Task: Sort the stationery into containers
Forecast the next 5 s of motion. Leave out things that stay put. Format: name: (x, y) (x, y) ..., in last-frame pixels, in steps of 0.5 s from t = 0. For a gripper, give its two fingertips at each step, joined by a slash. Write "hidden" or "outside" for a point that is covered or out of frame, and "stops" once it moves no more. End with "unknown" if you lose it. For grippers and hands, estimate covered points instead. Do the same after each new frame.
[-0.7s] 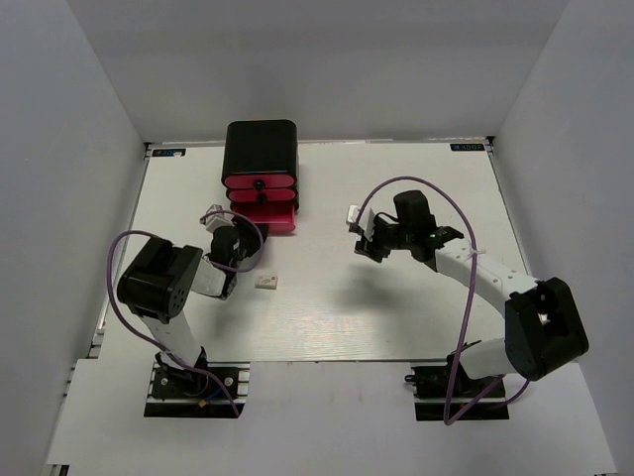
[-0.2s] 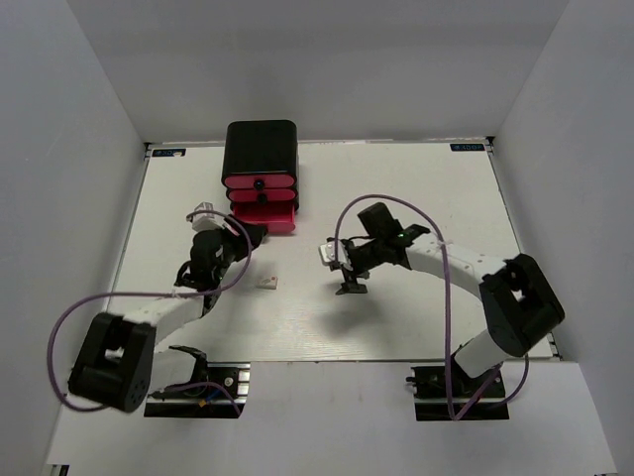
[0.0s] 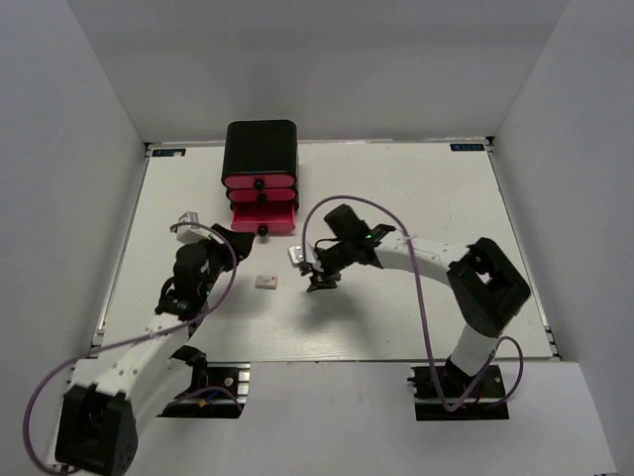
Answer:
small white eraser: (266, 282) (266, 282) (270, 259) (272, 239) hidden hidden (279, 215) (279, 215) (279, 215) (280, 213) hidden
robot's left gripper: (238, 242)/(252, 233) (213, 271)/(227, 260) (210, 279)/(224, 267) (215, 279)/(228, 267) (218, 277)/(231, 265) (222, 276)/(235, 264) (231, 273)/(246, 262) (244, 272)/(252, 266) (260, 264)/(260, 264) (265, 240)/(265, 240) (267, 227)/(267, 227)
robot's right gripper: (306, 291)/(301, 276) (271, 292)/(270, 270) (269, 284)/(268, 275) (280, 218)/(281, 209) (281, 210)/(282, 200) (282, 216)/(283, 200) (288, 216)/(291, 194) (332, 219)/(336, 209) (364, 236)/(366, 233) (375, 237)/(378, 234) (378, 233)/(380, 230)

